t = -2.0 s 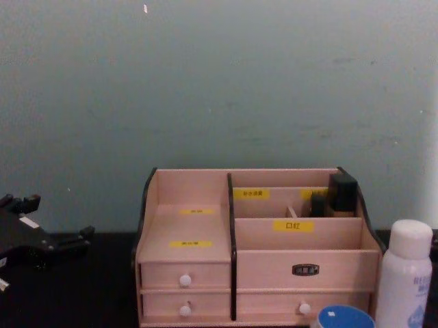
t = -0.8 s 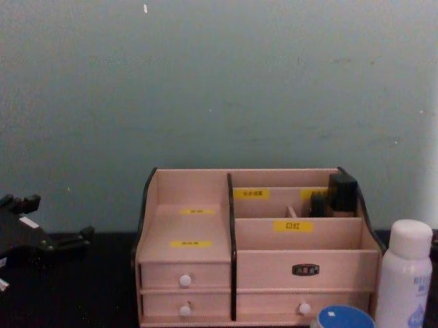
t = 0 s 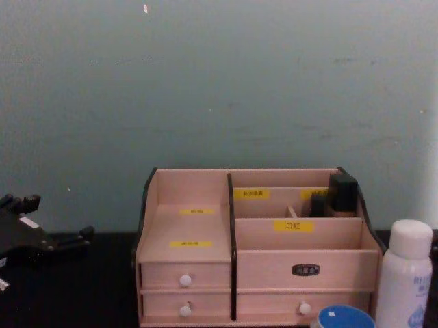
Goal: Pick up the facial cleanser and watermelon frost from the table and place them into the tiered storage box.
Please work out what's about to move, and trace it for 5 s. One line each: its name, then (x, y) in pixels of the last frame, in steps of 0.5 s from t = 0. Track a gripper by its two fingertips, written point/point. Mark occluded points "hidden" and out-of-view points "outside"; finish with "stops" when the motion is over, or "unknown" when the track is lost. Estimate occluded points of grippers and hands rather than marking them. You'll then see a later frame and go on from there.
white spray bottle: (404, 294) (404, 294) (404, 294) (404, 294) (404, 294) (404, 294) (404, 294) (403, 294) (411, 268) (420, 235) (390, 189)
robot's right gripper: (432, 240)/outside outside (437, 310)/outside (405, 297)/outside (384, 292)/(432, 266) (378, 288)/(425, 264) (379, 288)/(424, 265) (387, 283)/(415, 268) (392, 278)/(421, 264) (413, 229)/outside (374, 164)/(401, 155)

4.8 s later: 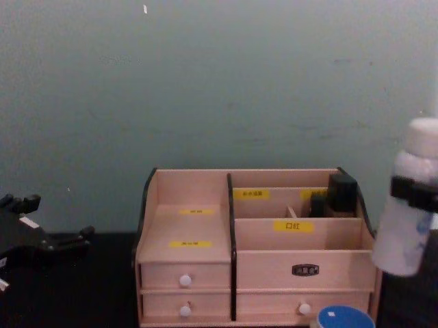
white spray bottle: (411, 198) (358, 176) (305, 153) (284, 152) (279, 156) (277, 176) (276, 191) (275, 197) stops
robot's right gripper: (397, 183)/(425, 172) (337, 145)/(364, 136) (286, 136)/(311, 131) (271, 140)/(296, 135) (266, 145)/(291, 139) (264, 166)/(289, 160) (262, 183)/(287, 177) (261, 189)/(285, 182) (257, 189)/(290, 180) (254, 190)/(295, 179) (270, 185)/(311, 171)

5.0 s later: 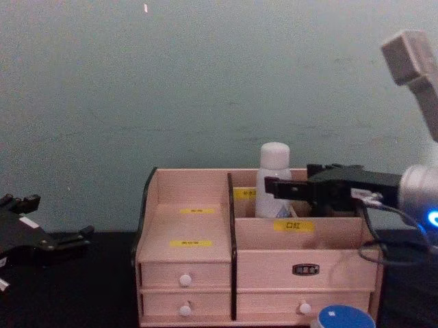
cream jar with blue lid: (342, 327) (342, 327) (342, 327) (342, 327) (342, 327) (342, 327) (342, 327) (342, 327) (342, 327) (342, 327) (338, 317)
robot's right gripper: (270, 185)/(311, 171) (299, 220)/(338, 197) (325, 281)/(360, 249) (341, 326)/(374, 287) outside/(383, 309) outside/(380, 318) outside/(370, 311) outside/(360, 306) outside/(360, 309) outside/(359, 311) outside/(355, 314)

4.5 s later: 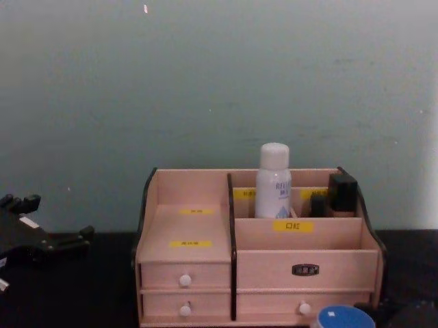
cream jar with blue lid: (342, 327) (338, 317) (335, 306) (331, 295) (290, 236) (245, 194) (211, 179) (197, 182) (193, 192) (192, 201) (191, 204)
robot's right gripper: outside/(359, 311) outside/(355, 314) outside/(355, 308) (317, 288)/(341, 262) (277, 217)/(304, 197) (226, 185)/(254, 168) (194, 171)/(222, 156) (178, 173)/(206, 160) (178, 185)/(206, 175) (177, 194)/(204, 184) (176, 194)/(206, 183)

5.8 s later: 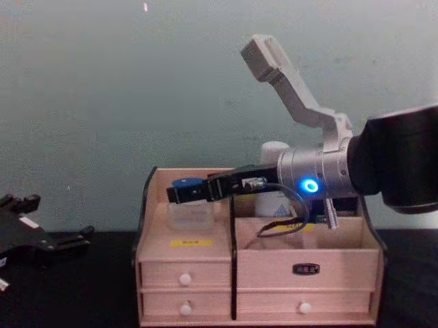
robot's right gripper: (172, 195)/(210, 180) (176, 158)/(216, 146) (202, 101)/(243, 93) (302, 92)/(345, 85) (385, 142)/(434, 134) (401, 196)/outside (412, 212)/outside stops

